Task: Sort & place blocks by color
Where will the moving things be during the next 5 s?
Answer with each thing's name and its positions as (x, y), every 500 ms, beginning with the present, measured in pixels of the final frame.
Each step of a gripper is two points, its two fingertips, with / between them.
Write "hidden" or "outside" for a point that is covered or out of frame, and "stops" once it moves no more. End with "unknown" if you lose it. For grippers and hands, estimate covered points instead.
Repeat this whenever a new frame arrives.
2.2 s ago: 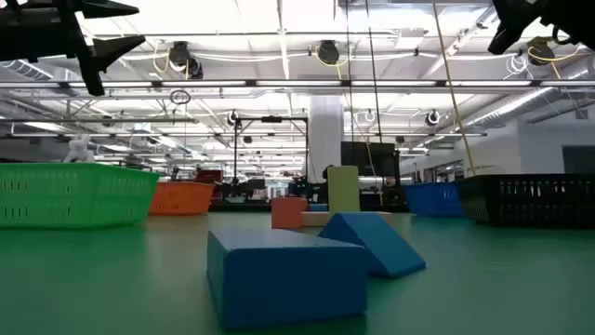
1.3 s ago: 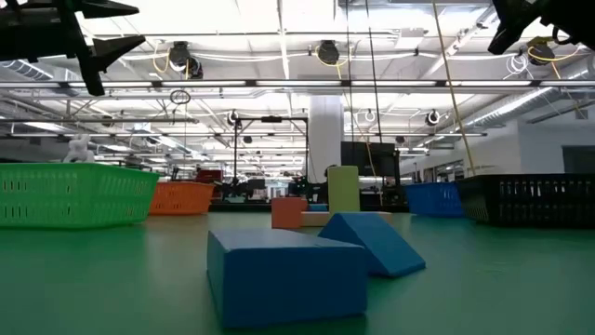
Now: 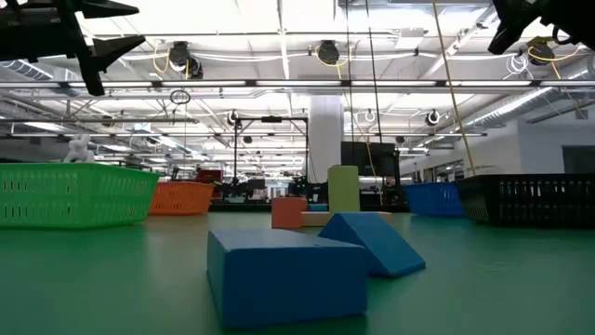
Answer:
long wooden plank block: (347, 219) (347, 219) (347, 219) (347, 219) (347, 219) (347, 219) (346, 219) (343, 218) (355, 199) (400, 161) (444, 160)
robot's right gripper: outside outside (460, 1)/(452, 29) (390, 28)/(394, 52) (372, 114)/(372, 122) (365, 186)/(360, 178) (355, 222)/(352, 214) (361, 227)/(359, 225) (355, 191)/(356, 192) (433, 158)/(440, 157) (458, 160)/(465, 157)

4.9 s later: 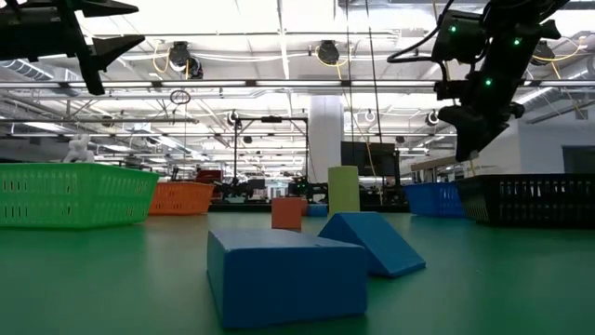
robot's left gripper: (144, 34)/(137, 7) (144, 35)/(137, 8) (146, 41)/(140, 14) (153, 45)/(138, 14) (120, 22)/outside outside outside outside outside outside outside
robot's right gripper: (458, 160)/(465, 157) (466, 163)/(473, 159) (479, 181)/(489, 174) (430, 148)/(442, 148) (385, 95)/(394, 108) (377, 39)/(380, 62) (377, 41)/(381, 65) (371, 61)/(377, 82) stops

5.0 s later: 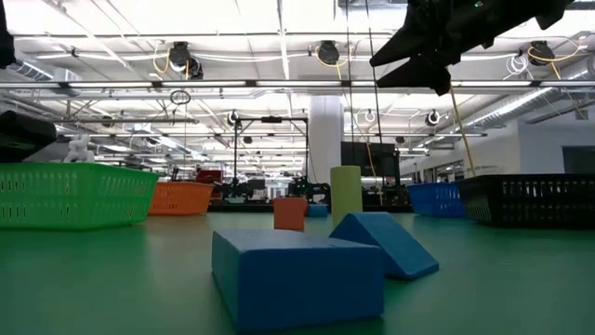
robot's left gripper: outside (102, 91)/(72, 81) (198, 95)/(203, 97) (178, 139)/(187, 140) (158, 172)/(169, 172) (159, 174)/(175, 174) (199, 152)/(214, 147) (242, 85)/(239, 62) (230, 36)/outside stops
robot's right gripper: (370, 63)/(377, 82) (370, 63)/(377, 82) (367, 60)/(377, 78) (369, 67)/(379, 84) (369, 69)/(378, 87) (369, 69)/(378, 87) (367, 59)/(374, 79) (375, 28)/(376, 55) outside/(368, 21) (501, 100)/(510, 128) outside

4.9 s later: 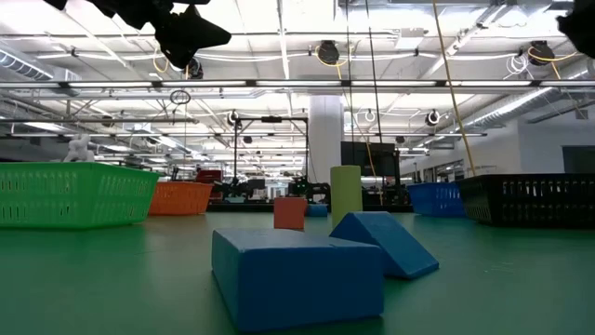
green arch block: hidden (556, 2) (562, 13) (553, 12) hidden hidden hidden hidden hidden hidden hidden
short wooden block: hidden hidden hidden hidden (542, 103) (479, 147) hidden hidden hidden hidden hidden
robot's left gripper: (229, 36)/outside (228, 39)/outside (222, 43)/(201, 2) (220, 40)/outside (236, 35)/outside (250, 38)/(242, 2) (254, 59)/(252, 30) (265, 88)/(267, 72) (280, 147)/(294, 138) (289, 176)/(307, 170) (284, 189)/(304, 186)
robot's right gripper: outside outside outside outside (474, 85)/(482, 96) (458, 148)/(471, 150) (434, 146)/(447, 149) (419, 139)/(444, 145) (402, 121)/(423, 135) stops

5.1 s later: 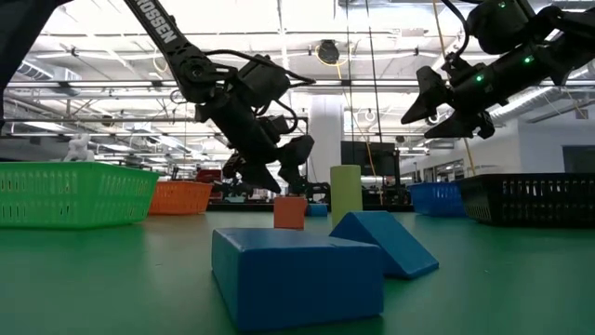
small red block: (297, 207) hidden hidden hidden (251, 150) (203, 161) (178, 178) hidden hidden hidden hidden
robot's left gripper: (282, 190)/(302, 187) (284, 200)/(304, 197) (283, 208)/(307, 208) (291, 207)/(302, 206) (252, 153)/(263, 154) (192, 170)/(203, 169) (180, 180)/(198, 178) (231, 149)/(244, 144) (255, 125)/(262, 116) (267, 132)/(264, 126) (305, 136)/(302, 132)
robot's right gripper: (401, 122)/(423, 135) (401, 122)/(423, 135) (401, 122)/(423, 135) (400, 120)/(422, 133) (400, 119)/(422, 132) (399, 117)/(421, 131) (399, 117)/(421, 131) (399, 117)/(421, 131) (399, 117)/(421, 131) (398, 114)/(420, 129) (385, 90)/(397, 121)

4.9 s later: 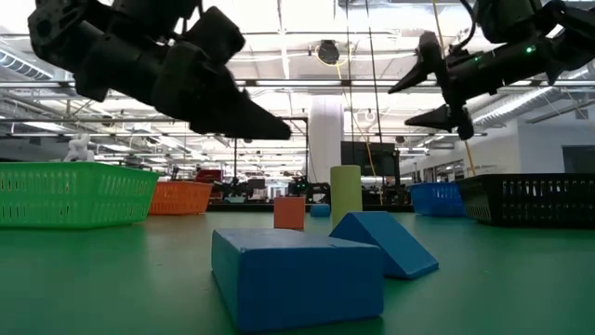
green cylinder block: (347, 200) (347, 200) (347, 200) (347, 200) (345, 200) (344, 200) (306, 196) (210, 187) (113, 177) (55, 171) hidden
robot's left gripper: (292, 134)/(288, 129) (341, 134)/(344, 130) (353, 165)/(359, 159) (354, 162)/(360, 155) (342, 183)/(347, 182) (348, 175)/(353, 174) (360, 142)/(364, 137) (301, 55)/(302, 42) (118, 129)/(118, 126) (76, 165)/(78, 165) (134, 130)/(137, 114)
robot's right gripper: (388, 93)/(403, 122) (386, 75)/(393, 110) (387, 72)/(393, 108) (386, 75)/(394, 109) (386, 75)/(394, 109) (386, 75)/(394, 109) (386, 75)/(394, 109) (386, 74)/(394, 108) (384, 53)/(389, 91) (405, 12)/(396, 64) (443, 5)/(432, 66)

